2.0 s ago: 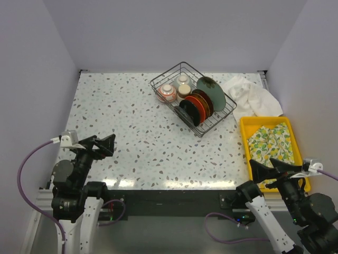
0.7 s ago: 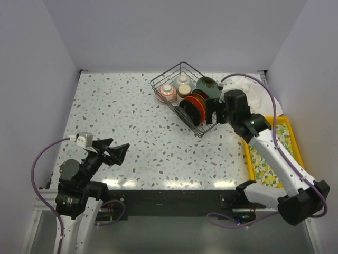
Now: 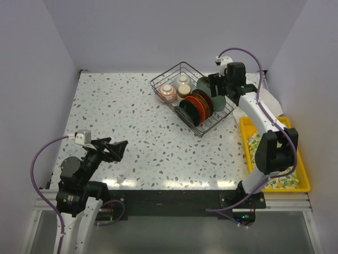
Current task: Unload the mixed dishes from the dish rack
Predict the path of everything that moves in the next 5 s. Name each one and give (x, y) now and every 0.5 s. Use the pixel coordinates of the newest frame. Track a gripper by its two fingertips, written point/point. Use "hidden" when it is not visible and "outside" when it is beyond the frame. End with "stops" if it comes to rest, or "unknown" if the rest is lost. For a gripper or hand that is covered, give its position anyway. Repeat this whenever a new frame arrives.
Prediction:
pale green flower plate: (211, 94) (211, 94) (211, 95) (212, 90) (215, 83) (211, 79) (183, 101) (167, 112) (164, 114) (162, 118) (160, 120)
robot's left gripper: (111, 137)/(126, 140) (107, 137)/(122, 138) (105, 136)/(121, 137) (105, 136)/(121, 137) (107, 136)/(122, 136) (111, 130)/(126, 129) (123, 120)/(136, 119) (136, 120)/(145, 119) (144, 124)/(149, 121) (148, 124)/(150, 122) (150, 125)/(151, 124)
robot's right gripper: (212, 91)/(227, 87) (215, 90)/(219, 89) (215, 91)/(218, 89) (216, 87)/(219, 85) (222, 79)/(225, 77) (222, 73)/(225, 71) (192, 99)/(194, 99) (177, 111)/(178, 112) (173, 113)/(174, 114) (172, 117)/(173, 118) (171, 119)/(172, 119)

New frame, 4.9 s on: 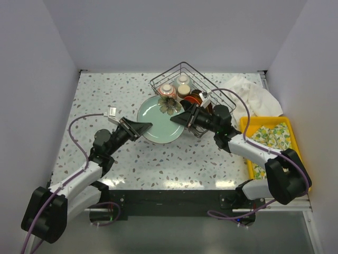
pale green flower plate: (161, 120) (159, 123) (152, 120) (136, 109) (123, 100) (119, 103) stops
robot's left gripper: (150, 124)/(151, 123) (148, 129)/(149, 128) (141, 124)/(142, 123) (122, 111)/(123, 109) (115, 106)/(116, 104) (109, 112)/(112, 104) (97, 116)/(107, 105) (104, 112)/(120, 107) (99, 118)/(119, 117) (101, 132)/(120, 129) (105, 135)/(122, 132)
robot's right gripper: (171, 119)/(172, 119) (171, 119)/(177, 122) (180, 123)/(192, 121) (197, 132)/(212, 127) (203, 137)/(219, 132) (203, 137)/(219, 132) (204, 135)/(221, 131) (206, 122)/(226, 118) (211, 106)/(228, 102) (207, 102)/(217, 98) (206, 99)/(212, 97)

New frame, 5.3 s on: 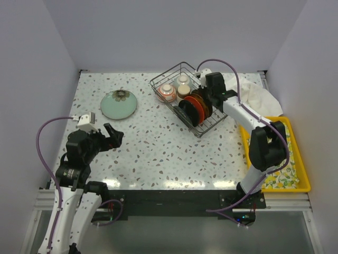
dark red floral plate: (202, 103) (203, 101) (208, 93) (208, 90) (187, 109) (175, 119) (173, 119) (163, 116) (150, 110) (137, 105) (124, 105)
robot's left gripper: (105, 135)/(122, 133) (105, 135)/(123, 132) (107, 134)/(125, 131) (116, 126)/(132, 125) (131, 119)/(144, 119) (151, 121)/(162, 122) (157, 122)/(163, 122) (161, 123)/(163, 122) (151, 119)/(152, 119) (129, 110)/(129, 110) (112, 111)/(112, 111)
robot's right gripper: (207, 99)/(209, 98) (209, 98)/(210, 98) (215, 90)/(216, 90) (225, 83)/(226, 83) (199, 111)/(199, 111) (187, 121)/(188, 121) (186, 121)/(186, 121) (186, 122)/(186, 122) (185, 122)/(195, 122) (187, 126)/(199, 124) (190, 130)/(202, 126)

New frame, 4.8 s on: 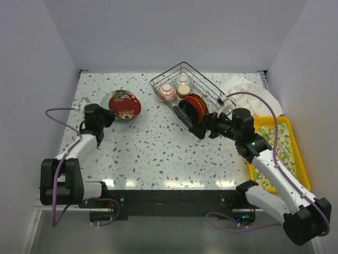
yellow plate with brown rim: (198, 106) (198, 106) (198, 106) (198, 106) (198, 106) (198, 106) (198, 106) (198, 106) (199, 104) (201, 97) (209, 88)
robot's left gripper: (115, 112)/(115, 112) (111, 105)/(112, 105) (110, 108)/(112, 104) (106, 111)/(114, 99) (98, 111)/(112, 101) (108, 115)/(126, 114) (101, 126)/(120, 124) (102, 131)/(120, 128) (101, 131)/(120, 128) (104, 129)/(122, 127) (113, 123)/(129, 121)
robot's right gripper: (189, 129)/(202, 125) (191, 132)/(204, 128) (192, 131)/(206, 127) (194, 131)/(208, 128) (200, 120)/(217, 117) (203, 109)/(219, 106) (204, 106)/(213, 104) (203, 104)/(208, 102) (205, 104)/(206, 103) (207, 96)/(208, 96) (220, 88)/(222, 87)

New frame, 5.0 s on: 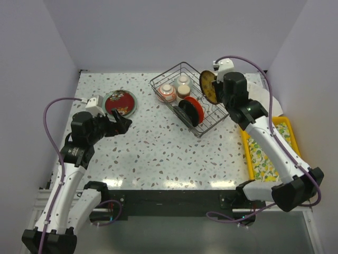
yellow plate with brown rim: (210, 87) (183, 108) (172, 117) (171, 117) (169, 118) (164, 119) (135, 103) (122, 98) (121, 101) (119, 104) (118, 106)
robot's left gripper: (115, 122)/(131, 120) (130, 115)/(144, 115) (149, 121)/(161, 121) (155, 123)/(160, 122) (159, 122)/(159, 122) (153, 124)/(153, 124) (125, 110)/(125, 109) (114, 104)/(114, 103) (113, 107)/(114, 105) (110, 113)/(115, 106) (105, 113)/(115, 104)
robot's right gripper: (220, 88)/(221, 88) (193, 109)/(194, 109) (182, 120)/(183, 120) (181, 120)/(182, 121) (180, 122)/(182, 122) (181, 124)/(192, 125) (189, 132)/(203, 130) (192, 136)/(205, 133) (192, 136)/(206, 132) (192, 135)/(206, 131) (194, 134)/(208, 130)

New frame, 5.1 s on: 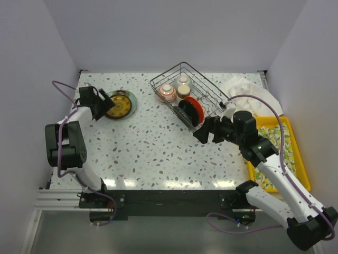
orange plate: (194, 110) (194, 110) (194, 110) (194, 110) (194, 109) (194, 108) (201, 97) (203, 92) (181, 112) (171, 118) (172, 119)
robot's left gripper: (104, 113)/(115, 104) (100, 112)/(113, 105) (108, 113)/(123, 112) (106, 127)/(122, 125) (107, 131)/(123, 129) (107, 132)/(123, 129) (110, 130)/(125, 127) (120, 124)/(134, 122) (138, 120)/(151, 120) (151, 122)/(162, 122) (159, 124)/(160, 124)
robot's right gripper: (194, 133)/(209, 130) (198, 127)/(215, 124) (198, 116)/(216, 112) (200, 108)/(211, 105) (198, 107)/(203, 105) (199, 106)/(201, 105) (209, 95)/(210, 95) (214, 91)/(216, 91) (191, 113)/(192, 112) (182, 118)/(183, 119) (183, 121)/(184, 121)

